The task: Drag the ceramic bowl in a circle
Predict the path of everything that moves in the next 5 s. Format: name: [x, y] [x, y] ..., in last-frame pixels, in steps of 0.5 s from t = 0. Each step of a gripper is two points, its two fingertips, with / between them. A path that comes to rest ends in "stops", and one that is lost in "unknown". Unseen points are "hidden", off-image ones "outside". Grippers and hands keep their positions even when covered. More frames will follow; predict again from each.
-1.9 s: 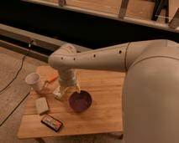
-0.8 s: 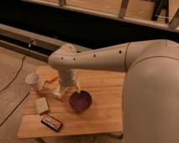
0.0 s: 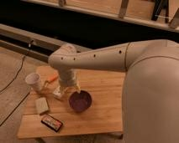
purple ceramic bowl: [80, 101] [80, 101] [80, 101] [80, 101] [80, 101] [81, 100] [80, 99] [76, 96] hidden hidden hidden
white plastic bottle: [64, 88] [64, 88] [64, 88] [64, 88] [64, 88] [64, 88] [63, 88] [63, 87] [57, 83] hidden [55, 81]
robot's right gripper: [63, 94]/[80, 92] [63, 95]/[80, 93] [64, 99]/[80, 97] [65, 105]/[81, 101] [66, 109]/[81, 104] [69, 106]/[75, 104] [70, 103]/[71, 103] [66, 100]/[67, 99] [59, 91]/[60, 90] [63, 76]/[64, 75] [75, 71]/[76, 71]

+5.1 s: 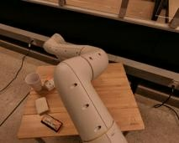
purple ceramic bowl: hidden hidden hidden hidden [90, 99] [75, 102] [59, 97] hidden hidden hidden hidden
robot's right gripper: [76, 71]/[77, 71] [84, 74]/[85, 73] [92, 77]/[93, 76] [90, 87]/[91, 87] [86, 99]/[87, 99] [63, 110]/[64, 109] [50, 101]/[51, 100] [62, 81]/[63, 80] [79, 73]/[80, 73] [88, 78]/[89, 77] [99, 84]/[100, 84]

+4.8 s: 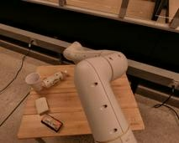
purple ceramic bowl: hidden hidden [98, 97] [88, 94] [78, 90] [70, 87] hidden hidden hidden [105, 90] [89, 94]
robot's right gripper: [95, 81]/[96, 81] [100, 92]/[101, 91] [87, 101]/[88, 100] [69, 105]/[70, 105] [61, 100]/[62, 100] [64, 89]/[65, 88] [74, 82]/[75, 81] [89, 78]/[90, 78] [99, 85]/[100, 85] [95, 93]/[96, 93] [77, 103]/[78, 103]

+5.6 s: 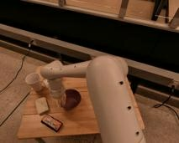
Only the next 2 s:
purple ceramic bowl: [70, 100] [68, 87] hidden hidden hidden
robot's right gripper: [60, 107]/[61, 107] [61, 94]/[61, 93] [72, 85]/[73, 84] [86, 82]/[86, 81] [100, 83]/[101, 83]

